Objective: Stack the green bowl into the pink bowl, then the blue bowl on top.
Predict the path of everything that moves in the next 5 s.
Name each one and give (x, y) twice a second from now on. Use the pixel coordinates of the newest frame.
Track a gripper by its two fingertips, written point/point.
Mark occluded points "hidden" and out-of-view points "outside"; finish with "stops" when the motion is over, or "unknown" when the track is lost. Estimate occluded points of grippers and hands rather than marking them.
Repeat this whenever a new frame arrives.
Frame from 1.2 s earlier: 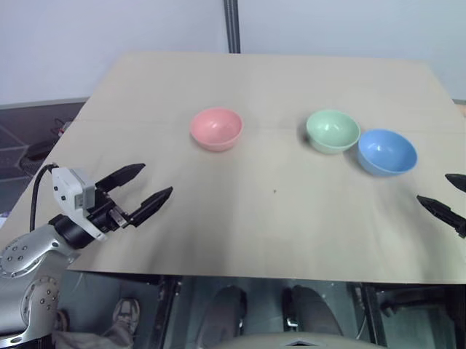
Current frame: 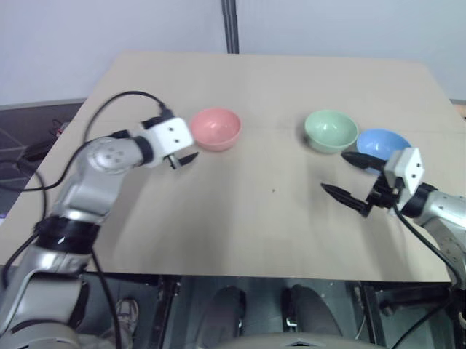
pink bowl: (216, 129) (218, 126) (255, 158) (279, 184) stops
green bowl: (332, 130) (332, 130) (332, 130) (327, 129) (324, 128) (329, 117) (316, 127) (294, 171) (285, 180) stops
blue bowl: (387, 151) (390, 150) (386, 149) (379, 148) (378, 147) (390, 152) (396, 156) (394, 154) (394, 154) (397, 143) (324, 144)
left gripper: (182, 135)/(199, 153) (217, 135)/(219, 152) (252, 173)/(246, 189) (266, 176)/(261, 203) (231, 142)/(239, 179) (205, 148)/(219, 181) (206, 146)/(221, 179) (210, 142)/(224, 173) (215, 143)/(229, 174) (215, 147)/(230, 177) (213, 148)/(229, 177)
right gripper: (341, 153)/(320, 184) (326, 156)/(306, 185) (346, 167)/(321, 193) (355, 156)/(329, 182) (335, 133)/(318, 157) (312, 130)/(305, 143) (301, 143)/(296, 153) (307, 154)/(296, 174) (363, 139)/(339, 160) (374, 146)/(363, 153) (310, 162)/(299, 170)

